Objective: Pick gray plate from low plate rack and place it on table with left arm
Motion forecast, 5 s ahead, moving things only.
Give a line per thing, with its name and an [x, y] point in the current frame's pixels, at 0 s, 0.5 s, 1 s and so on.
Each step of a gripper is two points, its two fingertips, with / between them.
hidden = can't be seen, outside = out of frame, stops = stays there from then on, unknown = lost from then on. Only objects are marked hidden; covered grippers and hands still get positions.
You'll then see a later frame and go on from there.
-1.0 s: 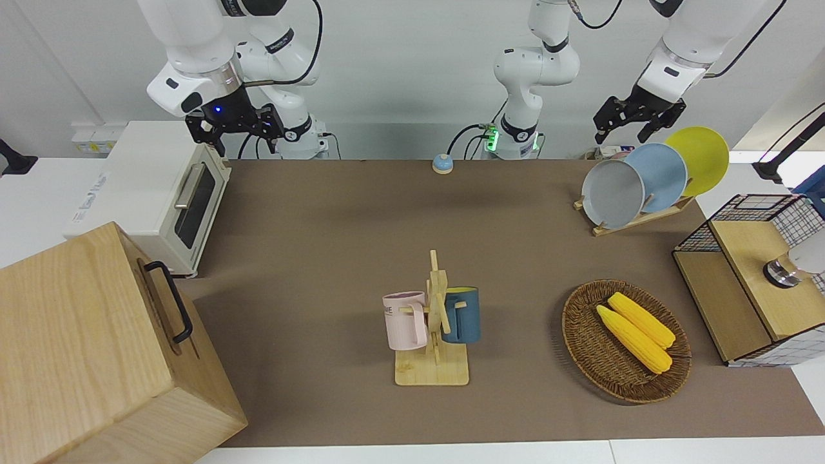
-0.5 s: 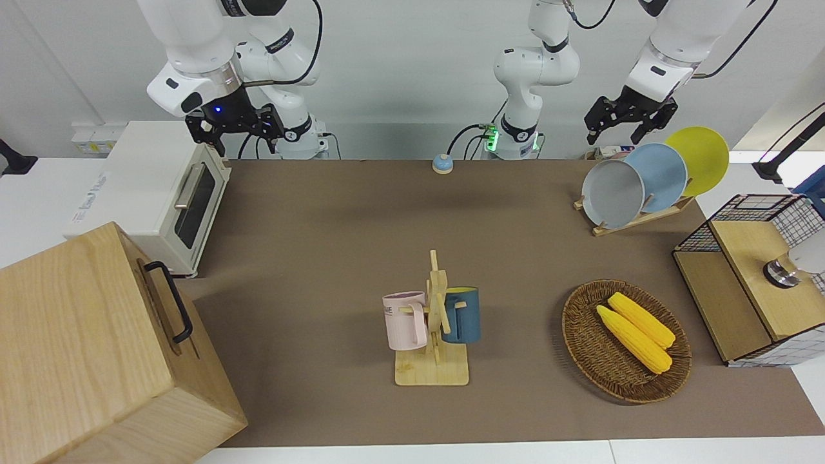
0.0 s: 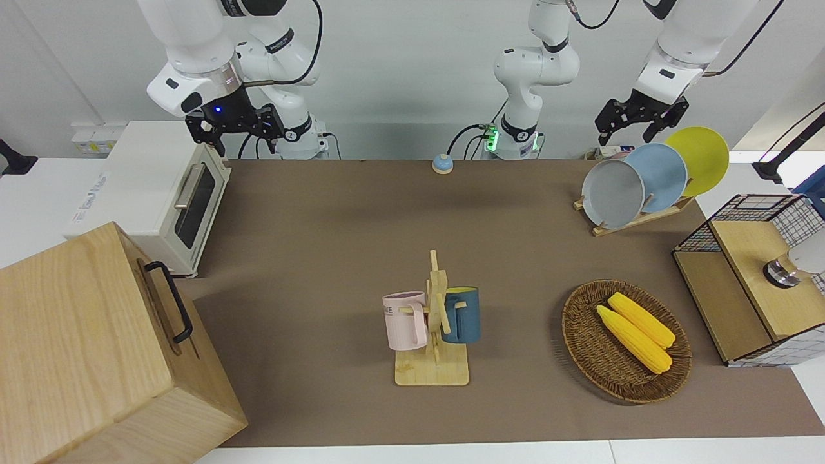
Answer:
gray plate: [614, 195] [614, 195] [614, 195] [614, 195] [614, 194] [621, 185] [633, 171] [637, 143] [609, 140] [569, 157] [543, 174]
robot's left gripper: [603, 144]/[644, 140] [642, 143]/[679, 133] [636, 162]/[669, 154] [621, 180]/[650, 174] [620, 183]/[627, 182] [622, 182]/[625, 182] [642, 158]/[646, 157] [646, 129]/[650, 128] [623, 127]/[626, 126] [578, 147]/[581, 147] [551, 172]/[554, 172]

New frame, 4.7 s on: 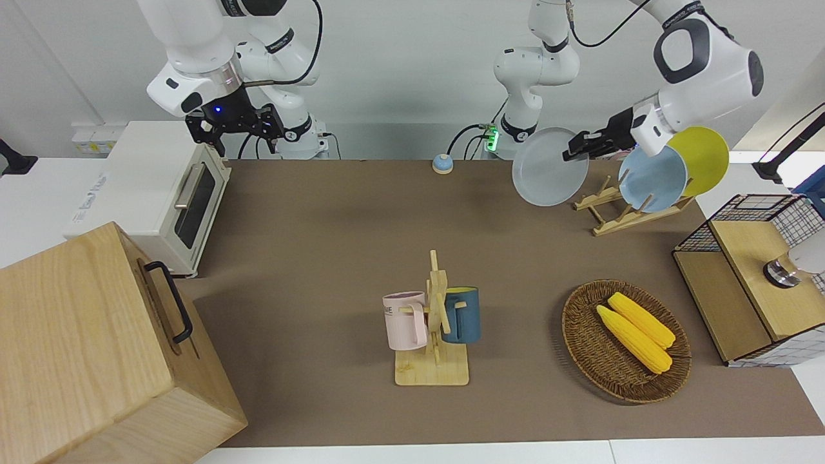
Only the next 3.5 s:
gray plate: [550, 166] [536, 181] [521, 196] [509, 209] [508, 218] stops
robot's left gripper: [563, 158]/[566, 159] [541, 184]/[544, 184] [524, 197]/[527, 197] [519, 199]/[527, 199] [516, 198]/[540, 198] [544, 197]/[574, 196] [596, 171]/[634, 168] [610, 152]/[650, 149]

